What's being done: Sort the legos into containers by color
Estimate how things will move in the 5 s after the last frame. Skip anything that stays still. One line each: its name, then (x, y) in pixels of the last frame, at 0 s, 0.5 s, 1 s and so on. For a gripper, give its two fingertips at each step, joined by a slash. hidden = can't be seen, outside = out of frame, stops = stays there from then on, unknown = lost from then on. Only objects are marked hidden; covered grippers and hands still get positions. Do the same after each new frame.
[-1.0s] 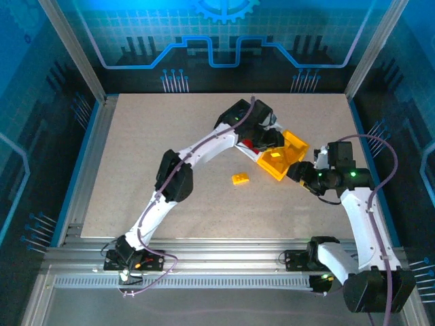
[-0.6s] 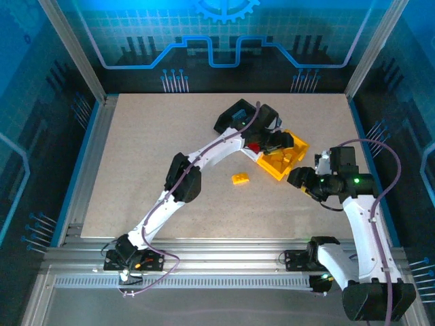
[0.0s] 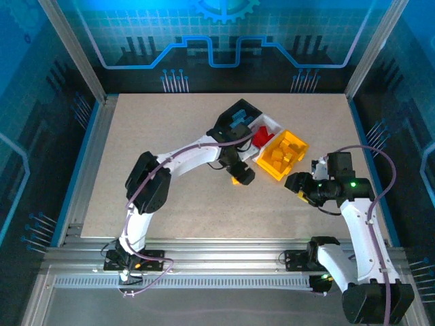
yellow lego brick: (240, 179) (239, 179) (238, 178) (235, 175) (240, 168) (267, 147) (273, 143) (278, 141) (274, 139) (271, 138) (271, 138)
yellow lego brick: (277, 156) (277, 156) (277, 156) (277, 156) (277, 156) (277, 156) (277, 156) (273, 152) (265, 149) (260, 147) (260, 147)
yellow bin: (282, 156) (282, 156) (282, 156) (282, 156) (282, 156) (282, 156) (282, 156) (279, 152) (270, 148) (265, 147) (265, 147)
white bin with red legos: (259, 137) (259, 137) (259, 137) (259, 137) (259, 137) (259, 137) (259, 137) (255, 134) (248, 130) (245, 128) (245, 128)
black bin with blue legos: (238, 120) (238, 120) (238, 120) (238, 120) (238, 120) (238, 120) (238, 120) (234, 118) (229, 114) stops
robot's left gripper: (234, 168)/(247, 180) (232, 168)/(241, 183) (233, 169)/(240, 179) (234, 172)/(239, 177) (236, 167)/(242, 168) (276, 146)/(282, 143) (276, 144)/(290, 138) (202, 136)/(223, 129) (148, 153)/(172, 151) (140, 151)/(163, 150) (141, 151)/(163, 151)
robot's right gripper: (286, 185)/(297, 194) (286, 184)/(297, 192) (286, 181)/(298, 190) (288, 180)/(300, 188) (288, 179)/(300, 187) (293, 185)/(305, 195) (296, 174)/(308, 185) (299, 159)/(317, 164) (278, 158)/(296, 155) (279, 155)/(300, 151) (279, 154)/(301, 150)

